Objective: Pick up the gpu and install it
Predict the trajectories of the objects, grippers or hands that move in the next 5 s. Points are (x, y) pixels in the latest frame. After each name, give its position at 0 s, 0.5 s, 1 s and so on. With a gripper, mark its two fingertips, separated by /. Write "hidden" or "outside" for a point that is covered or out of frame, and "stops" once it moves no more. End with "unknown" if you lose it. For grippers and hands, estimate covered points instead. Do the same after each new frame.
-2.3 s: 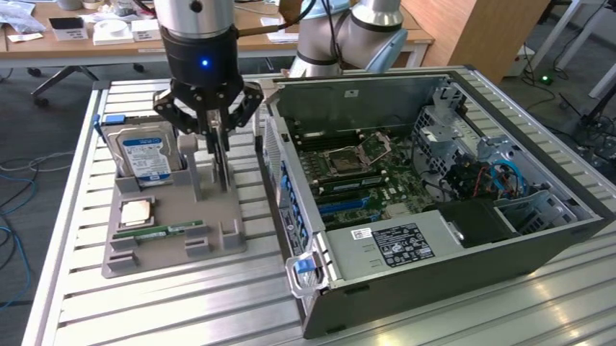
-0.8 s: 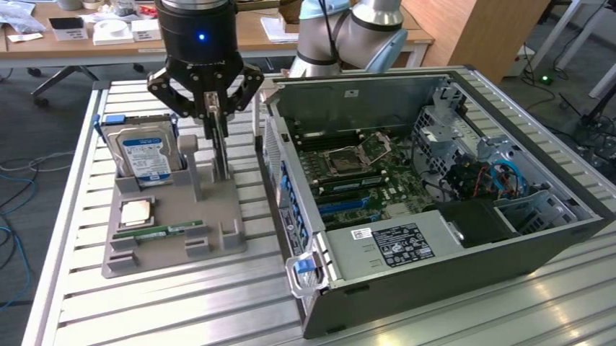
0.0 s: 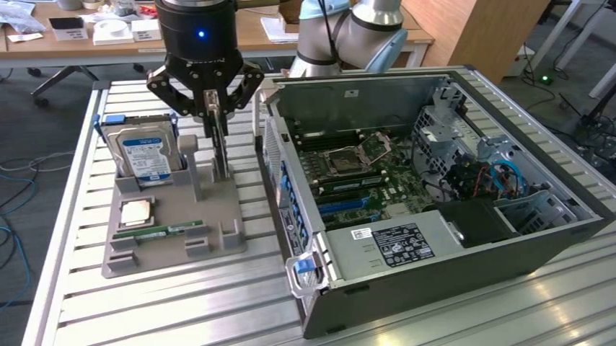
black graphics card: (218, 137) (218, 137) (217, 135) (216, 130) (216, 125) (215, 120) (214, 115) (213, 113) stops
gripper: (222, 129)/(210, 131) (222, 129)/(210, 131) (222, 128)/(210, 129) (222, 124)/(209, 125) (221, 118)/(208, 119) (220, 111)/(207, 113) (220, 108)/(207, 110) stops

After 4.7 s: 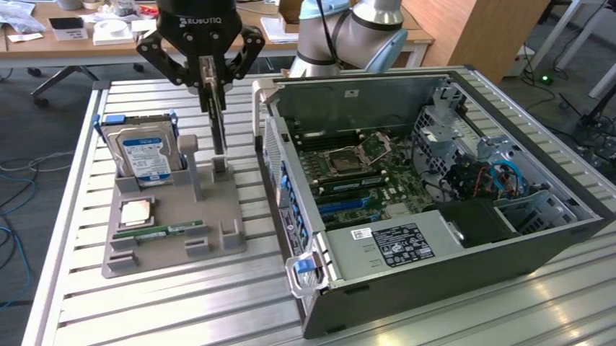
black graphics card: (213, 111) (216, 110) (219, 110) (223, 110) (230, 109) (235, 109) (242, 108) (249, 108) (256, 107) (262, 107) (268, 106)
gripper: (219, 104)/(206, 106) (221, 104)/(207, 105) (223, 104)/(210, 105) (227, 103)/(214, 105) (233, 103)/(220, 104) (238, 102)/(226, 104) (245, 102)/(232, 103) (251, 101)/(238, 103) (257, 101)/(244, 102) (262, 100)/(250, 102) (268, 100)/(256, 101)

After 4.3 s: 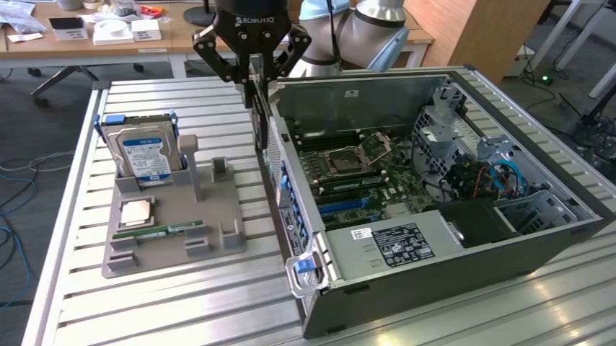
black graphics card: (260, 107) (265, 106) (271, 106) (276, 106) (284, 105) (290, 105) (295, 105) (300, 104) (304, 104) stops
gripper: (260, 101)/(248, 102) (266, 100)/(253, 101) (271, 100)/(259, 101) (277, 99)/(265, 100) (283, 99)/(271, 100) (288, 98)/(277, 99) (294, 98)/(282, 99) (299, 97)/(287, 98) (304, 97)/(292, 98) stops

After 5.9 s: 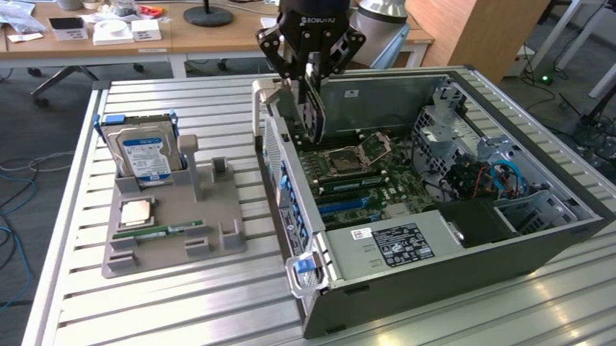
black graphics card: (312, 103) (319, 102) (325, 102) (330, 102) (336, 101) (342, 101) (346, 101) (347, 100) (352, 100) (355, 100) (359, 99)
gripper: (311, 96)/(299, 97) (316, 96)/(305, 97) (322, 95)/(311, 96) (328, 95)/(317, 96) (341, 94)/(330, 95) (342, 94)/(332, 95) (342, 94)/(332, 95) (345, 93)/(334, 94) (348, 93)/(338, 94) (352, 93)/(341, 94) (356, 92)/(345, 93)

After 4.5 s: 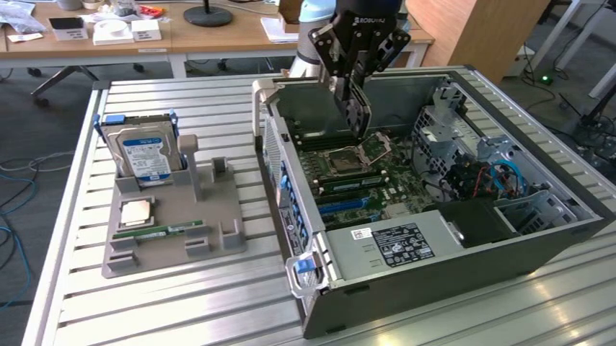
black graphics card: (355, 100) (359, 99) (361, 99) (362, 99) (362, 99) (363, 99) (364, 99) (365, 99) (369, 99) (375, 98) (380, 97)
gripper: (352, 93)/(341, 94) (356, 92)/(345, 93) (358, 92)/(348, 93) (359, 92)/(348, 93) (360, 92)/(349, 93) (361, 92)/(350, 93) (361, 92)/(350, 93) (361, 92)/(351, 93) (366, 92)/(355, 93) (371, 91)/(361, 92) (378, 91)/(368, 92)

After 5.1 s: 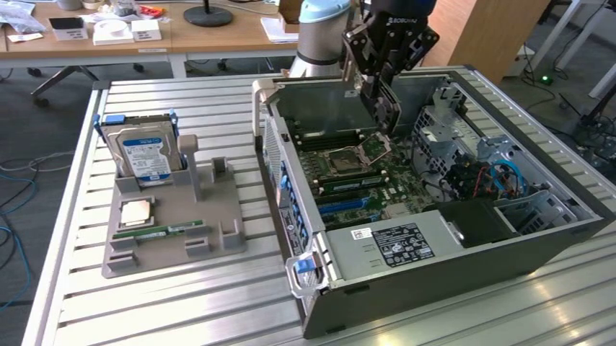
black graphics card: (381, 97) (387, 97) (392, 96) (398, 96) (402, 96) (406, 95) (409, 94) (409, 94) (410, 94) (414, 94) (417, 94)
gripper: (379, 90)/(369, 91) (385, 90)/(375, 91) (391, 89)/(381, 90) (396, 89)/(386, 90) (401, 89)/(392, 90) (405, 88)/(396, 89) (409, 88)/(399, 89) (409, 88)/(400, 89) (409, 88)/(400, 89) (413, 88)/(403, 89) (417, 87)/(408, 88)

